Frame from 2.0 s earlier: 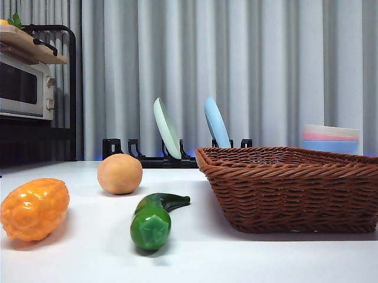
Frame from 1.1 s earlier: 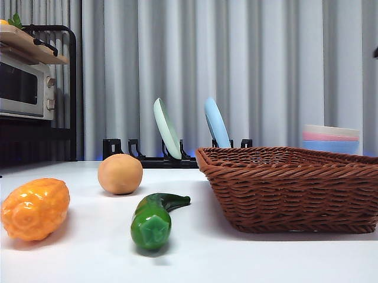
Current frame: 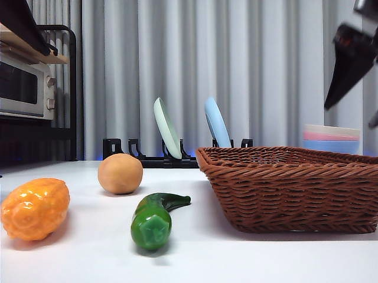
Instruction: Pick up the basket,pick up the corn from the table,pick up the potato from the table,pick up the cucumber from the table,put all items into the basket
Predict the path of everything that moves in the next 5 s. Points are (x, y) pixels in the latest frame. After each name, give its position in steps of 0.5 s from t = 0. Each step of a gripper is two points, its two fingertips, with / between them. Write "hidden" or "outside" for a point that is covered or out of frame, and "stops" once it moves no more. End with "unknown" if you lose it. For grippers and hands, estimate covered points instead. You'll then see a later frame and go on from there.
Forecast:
brown wicker basket: (297, 189) (297, 188) (300, 159) (298, 123) (294, 114) (242, 108) (210, 109) (220, 110) (235, 105) stops
tan potato: (120, 174) (120, 174) (120, 174) (119, 157) (116, 112) (158, 69) (190, 79) (185, 94) (198, 95) stops
left gripper: (46, 54)/(50, 52) (48, 63)/(51, 60) (78, 96)/(98, 88) (95, 131)/(142, 118) (92, 102)/(138, 95) (134, 72)/(182, 60) (162, 82)/(216, 62) outside (0, 115)/(81, 113) (12, 192)/(88, 187) (28, 203)/(76, 210)
right gripper: (325, 109)/(370, 127) (313, 166)/(350, 169) (322, 127)/(332, 127) (323, 90)/(332, 90) (317, 84)/(326, 83) (270, 83)/(279, 82) (242, 85)/(251, 84) (251, 86)/(261, 84) (265, 83)/(274, 81) stops

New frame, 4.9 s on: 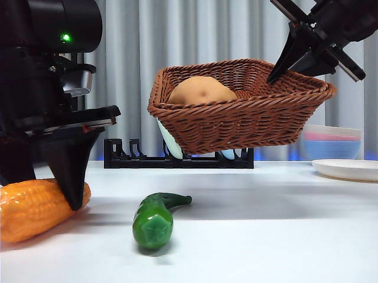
brown wicker basket: (240, 105) (227, 104) (213, 104) (217, 99) (248, 74) (256, 67) (256, 67) (241, 75) (211, 74) (204, 87) (207, 129)
tan potato: (203, 97) (189, 94) (177, 92) (183, 89) (217, 64) (224, 56) (224, 56) (208, 58) (177, 50) (170, 66) (175, 116)
orange-yellow corn cob: (35, 210) hidden hidden (203, 80) (241, 59) (249, 52) (249, 52) (231, 58) hidden hidden (202, 107)
green cucumber: (156, 219) (156, 219) (156, 219) (156, 219) (156, 219) (156, 219) (133, 220) hidden (155, 37) hidden hidden
left gripper: (28, 203)/(76, 210) outside outside outside (105, 99)/(181, 70) (107, 185)/(185, 173) (110, 219)/(146, 225) outside (131, 41)/(154, 35) (133, 42)/(167, 32) (134, 42)/(181, 29)
right gripper: (268, 83)/(277, 81) (256, 80)/(265, 78) (244, 79)/(254, 77) (249, 74)/(258, 73) (278, 56)/(287, 54) (285, 50)/(294, 49) (285, 50)/(294, 49) (270, 52)/(280, 52) (242, 46)/(253, 47) (236, 58)/(247, 58) (242, 100)/(253, 98)

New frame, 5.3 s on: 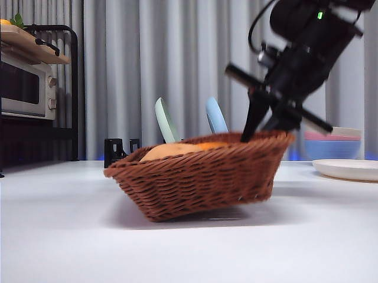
brown wicker basket: (201, 175) (200, 184) stops
orange-yellow corn cob: (200, 154) (200, 165) stops
left gripper: outside (93, 5)/(138, 0) (68, 14)/(90, 14) outside outside outside outside outside outside outside outside
right gripper: (242, 143)/(252, 142) (252, 129)/(296, 146) (282, 29)/(316, 47) outside (358, 0)/(363, 5) outside outside outside outside outside outside

